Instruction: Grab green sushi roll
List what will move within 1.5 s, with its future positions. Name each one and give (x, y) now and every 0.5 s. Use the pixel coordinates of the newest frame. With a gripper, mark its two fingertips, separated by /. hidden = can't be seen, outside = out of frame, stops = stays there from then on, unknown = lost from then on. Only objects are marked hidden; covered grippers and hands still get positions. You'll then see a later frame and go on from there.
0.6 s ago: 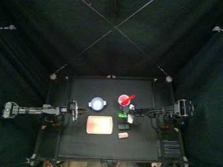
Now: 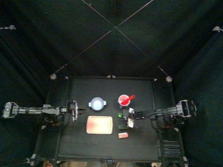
robot's right gripper: (121, 123)/(121, 116) (123, 130)/(122, 122) (122, 131)/(122, 124) (123, 132)/(123, 124)

